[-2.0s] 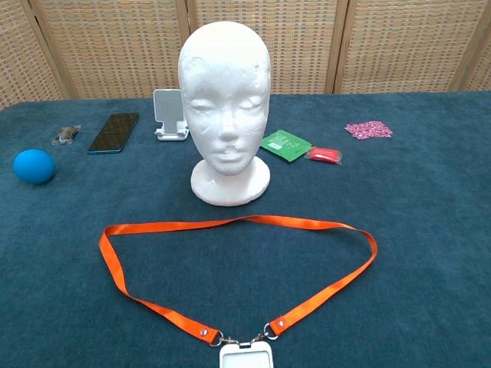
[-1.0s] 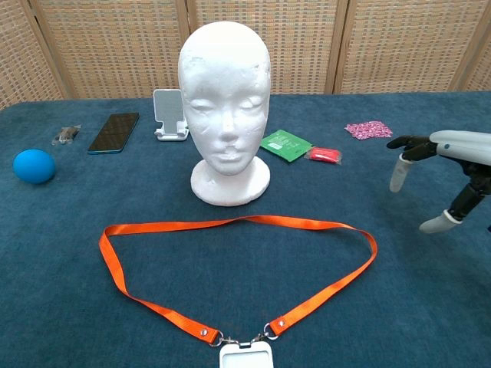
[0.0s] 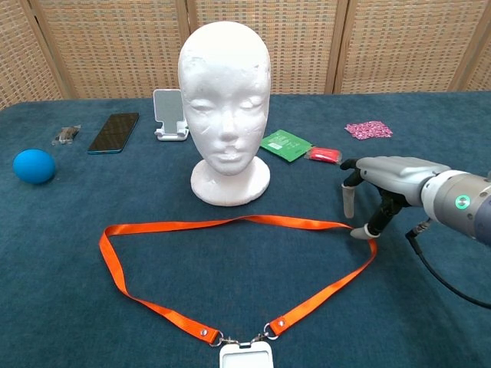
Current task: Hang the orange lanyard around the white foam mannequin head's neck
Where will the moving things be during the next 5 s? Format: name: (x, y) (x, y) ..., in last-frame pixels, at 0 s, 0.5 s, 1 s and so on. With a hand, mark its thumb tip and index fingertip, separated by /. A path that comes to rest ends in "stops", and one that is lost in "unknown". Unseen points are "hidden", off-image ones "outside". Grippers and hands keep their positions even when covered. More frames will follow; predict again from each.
left robot hand: outside outside outside outside (50, 211)/(69, 170) (101, 224)/(113, 199) (115, 230)/(125, 208) (119, 237)/(126, 221) (120, 236)/(124, 226) (121, 232)/(125, 227) (122, 232)/(123, 229)
right robot hand: (351, 233)/(349, 217) (349, 229)/(349, 220) (348, 226)/(350, 221) (348, 221)/(350, 217) (348, 219)/(349, 214) (351, 221)/(353, 216) (351, 222)/(352, 218) (353, 222)/(355, 217) stops

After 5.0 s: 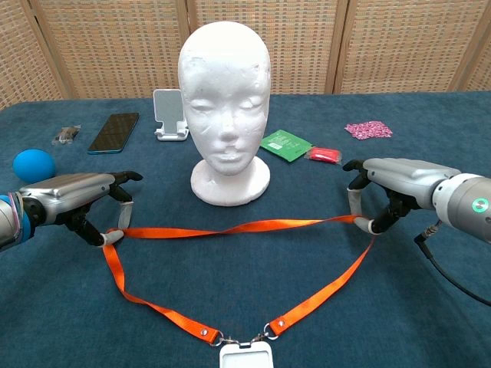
orange lanyard with white badge holder: (238, 289) (239, 286) (239, 280) (237, 261) (236, 185) (236, 132) (234, 84) (230, 72) (228, 84) (229, 191) (228, 194)
left robot hand: (122, 233)/(123, 229) (127, 225)/(127, 221) (119, 194)/(120, 189) (115, 154)/(116, 149) (103, 94)/(104, 88) (94, 44)/(94, 37) (97, 0)/(95, 0) (97, 0)/(97, 0) (110, 11)/(107, 3) (125, 71)/(115, 7) (84, 69)/(68, 0)
right robot hand: (355, 220)/(357, 215) (349, 217)/(350, 212) (340, 219)/(340, 213) (330, 191)/(328, 186) (339, 81)/(337, 74) (348, 13)/(346, 10) (347, 0)/(344, 0) (338, 0)/(335, 0) (341, 0)/(339, 0) (331, 57)/(331, 2) (360, 51)/(354, 0)

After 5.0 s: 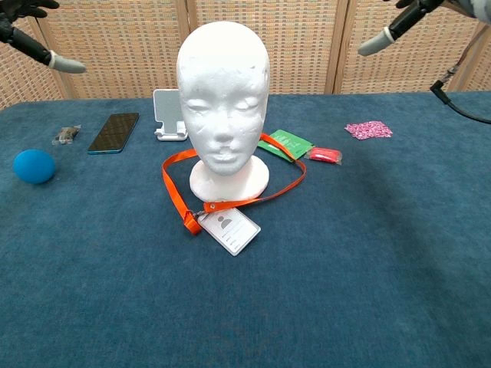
orange lanyard with white badge holder: (228, 194) (228, 194) (228, 194) (228, 194) (228, 194) (228, 194) (228, 194) (228, 196) (227, 202) (225, 213) (223, 231)
left robot hand: (84, 69)/(68, 0) (6, 122)/(14, 36) (20, 220)/(85, 122) (99, 182)/(153, 151) (126, 174)/(179, 177) (164, 191)/(209, 200) (187, 200)/(227, 207) (198, 219)/(234, 230) (197, 233)/(233, 245) (191, 250)/(229, 265) (189, 276)/(231, 296)
right robot hand: (360, 51)/(354, 0) (421, 79)/(406, 5) outside outside outside outside outside outside outside outside outside

